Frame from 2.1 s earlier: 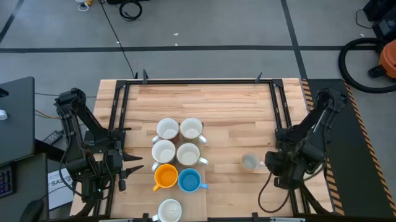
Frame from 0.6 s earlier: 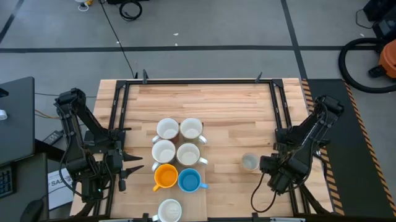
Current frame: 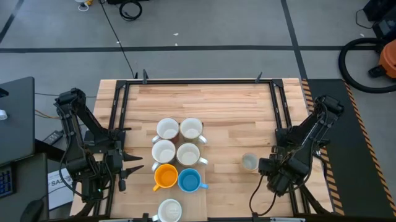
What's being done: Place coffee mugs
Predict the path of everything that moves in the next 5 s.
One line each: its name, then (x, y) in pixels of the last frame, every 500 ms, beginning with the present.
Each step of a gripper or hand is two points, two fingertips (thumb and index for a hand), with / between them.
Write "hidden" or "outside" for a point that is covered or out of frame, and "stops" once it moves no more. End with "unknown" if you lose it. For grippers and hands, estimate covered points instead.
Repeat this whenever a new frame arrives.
robot's right gripper: (270, 173)/(271, 164) (267, 178)/(268, 169) (271, 170)/(273, 161) (267, 164)/(268, 156) (263, 167)/(264, 158) (261, 166)/(262, 158) (258, 166)/(259, 157) (258, 168)/(259, 160) (257, 167)/(258, 158) (257, 166)/(258, 159) (257, 166)/(257, 162)

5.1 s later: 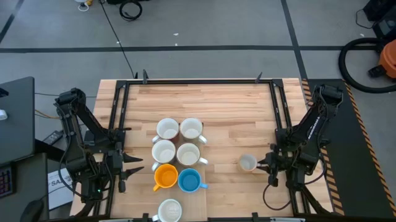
peach patterned mug with white handle: (248, 164) (245, 168) (239, 171) (234, 180) (228, 189) (221, 197) (212, 202) (202, 208) (198, 205) stops
robot's right gripper: (257, 166)/(257, 163) (254, 170)/(254, 168) (249, 173)/(249, 171) (244, 181)/(244, 178) (243, 186)/(242, 182) (233, 203)/(232, 199) (218, 216)/(217, 212) (213, 211)/(213, 207) (209, 208)/(209, 204) stops

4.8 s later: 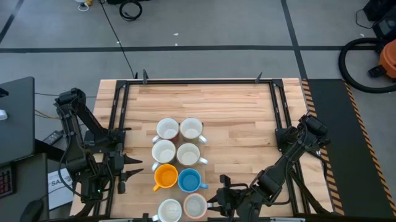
robot's left gripper: (143, 163)/(143, 169) (143, 163)/(143, 169) (143, 163)/(143, 169) (143, 163)/(143, 169) (143, 163)/(143, 169) (142, 161)/(142, 168) (162, 155)/(159, 163) (150, 120)/(148, 128) (130, 119)/(128, 126) (129, 123)/(128, 129) (140, 127)/(139, 133)
robot's right gripper: (207, 208)/(207, 203) (208, 210)/(208, 205) (209, 212)/(208, 207) (209, 214)/(208, 204) (214, 218)/(212, 208) (235, 199)/(228, 190) (242, 165)/(236, 156) (254, 142)/(248, 134) (268, 134)/(262, 127) (273, 135)/(268, 129) (274, 137)/(268, 131)

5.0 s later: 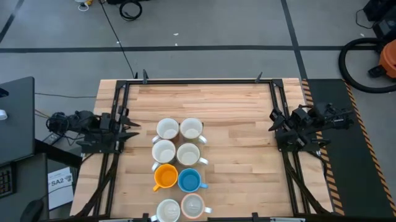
robot's left gripper: (140, 127)/(139, 133) (147, 130)/(147, 136) (147, 129)/(146, 135) (148, 125)/(148, 131) (151, 128)/(151, 134) (154, 128)/(154, 133) (154, 124)/(155, 129) stops
robot's right gripper: (274, 137)/(268, 131) (265, 139)/(260, 133) (254, 132)/(251, 126) (248, 129)/(247, 123) stops

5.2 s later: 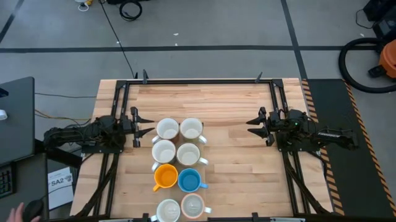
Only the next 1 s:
human hand: (39, 217)/(22, 204) (18, 218)/(29, 209) (18, 221)/(30, 212)

